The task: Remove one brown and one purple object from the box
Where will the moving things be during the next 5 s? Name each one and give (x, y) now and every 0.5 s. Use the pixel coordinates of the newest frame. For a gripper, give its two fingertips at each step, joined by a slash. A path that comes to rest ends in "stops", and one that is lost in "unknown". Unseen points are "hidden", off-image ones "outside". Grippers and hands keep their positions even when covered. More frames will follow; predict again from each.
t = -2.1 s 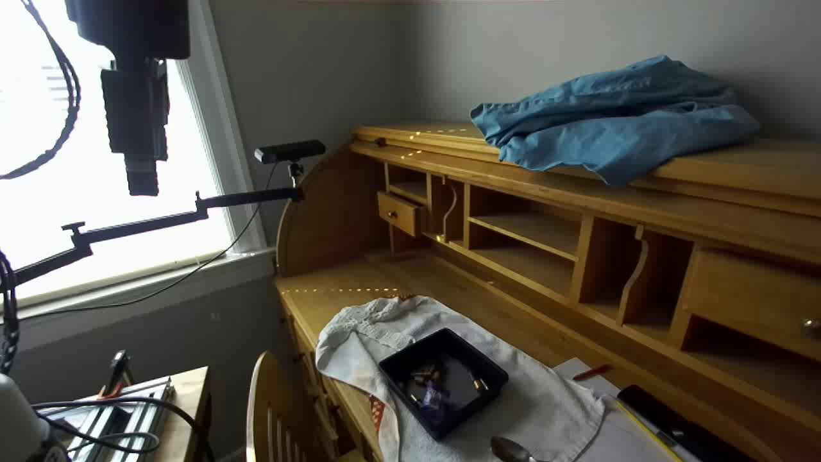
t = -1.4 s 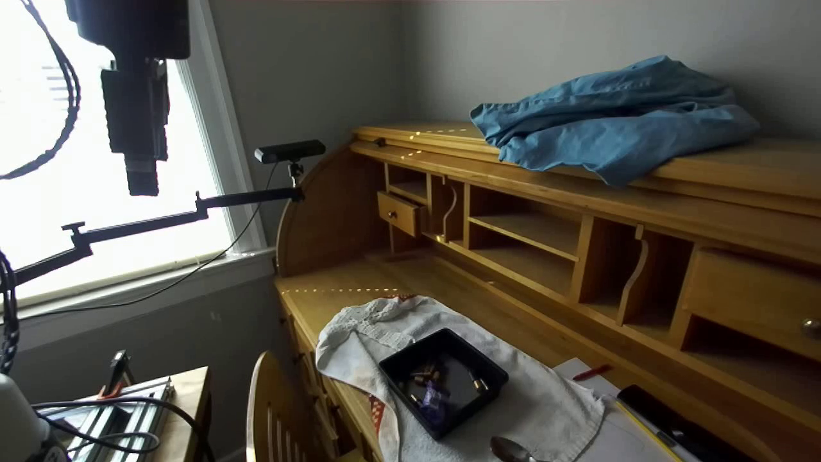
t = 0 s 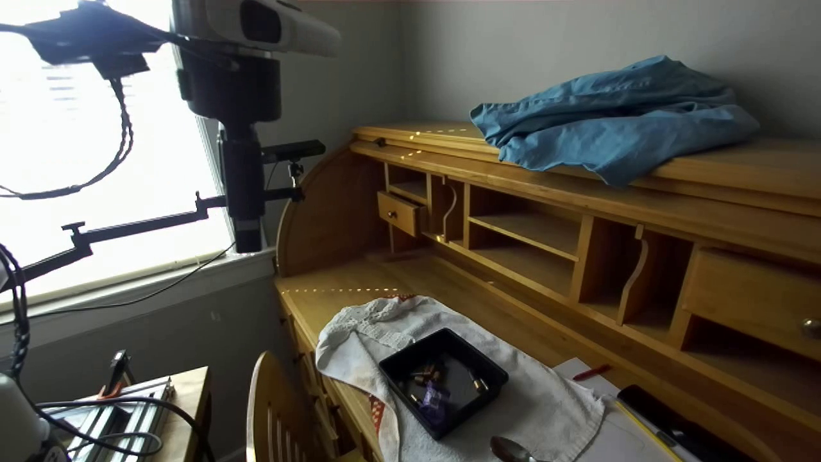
gripper: (249, 249)/(247, 215) (301, 279)/(284, 248) (308, 289)/(290, 258) (320, 292)/(299, 262) (373, 295)/(341, 271) (407, 301)/(368, 279) (419, 307)/(379, 284) (432, 317)/(391, 290) (438, 324)/(400, 294) (448, 342)/(420, 307) (447, 346)/(427, 310)

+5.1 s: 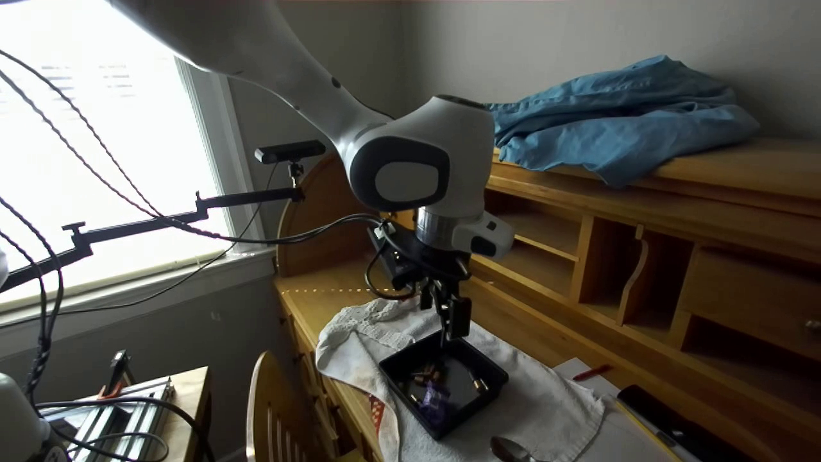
gripper: (447, 347)/(427, 311) (449, 357)/(430, 322) (445, 366)/(426, 331) (436, 374)/(426, 338) (436, 379)/(436, 344) (434, 385)/(437, 351) (435, 391)/(441, 356) (437, 393)/(445, 359) (446, 384)/(454, 350) (439, 376)/(447, 344) (433, 383)/(442, 351)

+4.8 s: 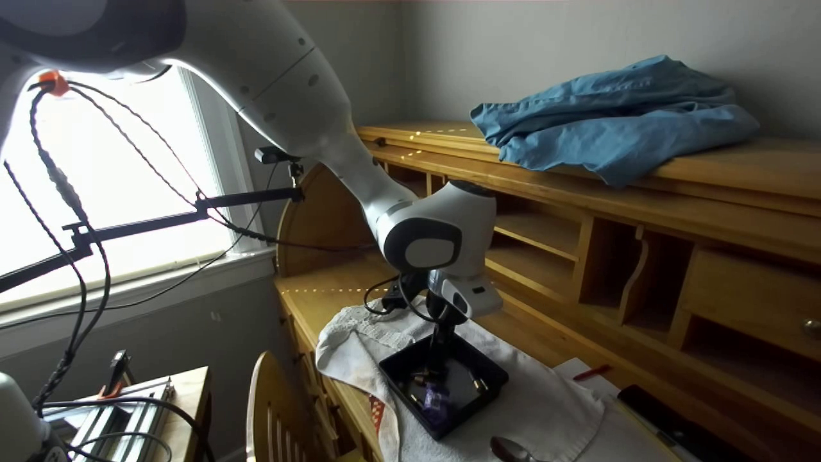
gripper: (434, 378)/(443, 346) (433, 388)/(442, 357) (438, 385)/(445, 362) (439, 384)/(446, 361) (445, 385)/(452, 362) (449, 383)/(456, 359) (453, 381)/(459, 348) (452, 371)/(448, 337) (458, 381)/(438, 349) (469, 370)/(437, 344) (468, 367)/(432, 344)

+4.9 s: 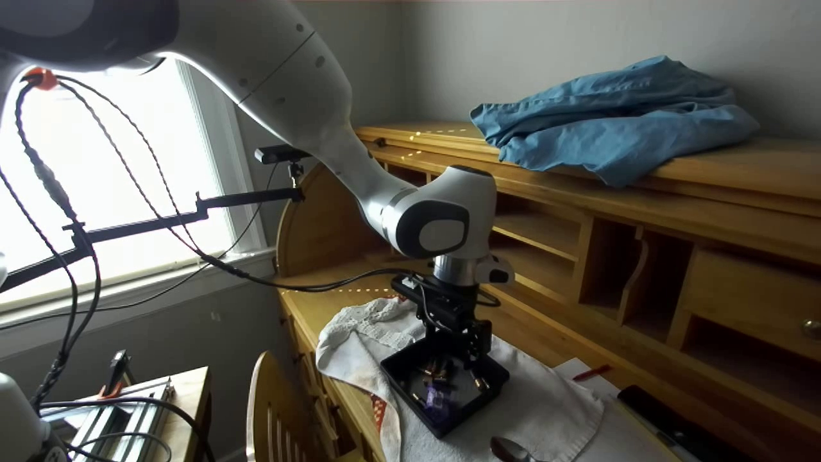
brown and black battery: (436, 380) (436, 380) (436, 380) (436, 380) (440, 380) (458, 366) (456, 360) (456, 384) (458, 406) (450, 428) (444, 446)
gripper: (467, 367)/(432, 343) (472, 368)/(436, 346) (470, 374)/(436, 354) (459, 375)/(445, 366) (456, 374)/(449, 370) (463, 368)/(457, 363) (462, 361)/(456, 356) (463, 388)/(457, 381) (469, 412)/(464, 403) (459, 436)/(455, 426) (445, 457)/(442, 447)

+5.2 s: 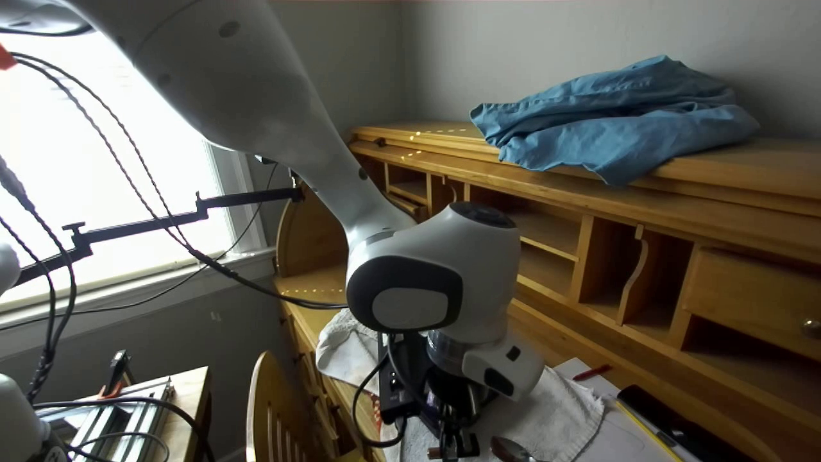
gripper: (449, 460)/(447, 450) outside/(449, 443) outside/(455, 418) (460, 417)/(452, 366) (444, 378)/(440, 332) (442, 371)/(442, 328) (437, 375)/(438, 336) (436, 392)/(433, 356) (435, 396)/(432, 379) (437, 388)/(437, 388) (441, 386)/(441, 386)

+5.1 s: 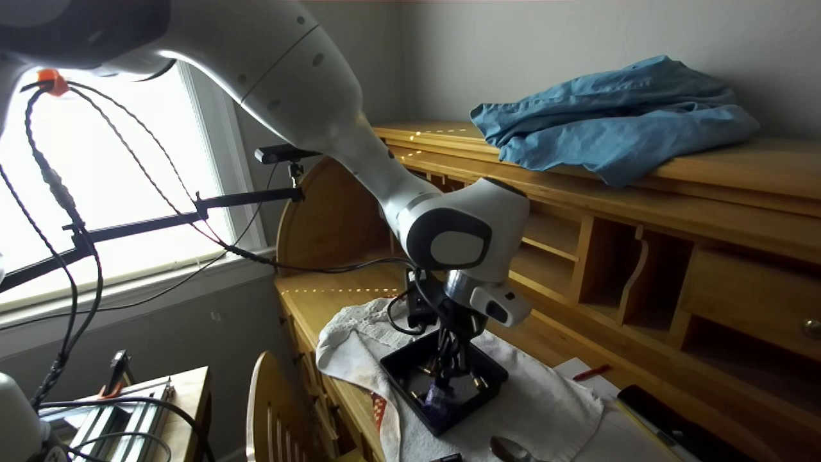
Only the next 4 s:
purple plastic packet: (439, 398) (451, 395) (464, 392) (477, 389) (500, 393) (523, 398) (534, 399) (528, 397) (522, 394)
gripper: (442, 385)/(442, 385) (457, 367)/(457, 367) (470, 358)/(470, 358) (481, 373)/(480, 373) (498, 389)/(498, 388) (524, 397)/(524, 396) (543, 381)/(542, 380) (539, 383)/(535, 367) (522, 363)/(510, 328)

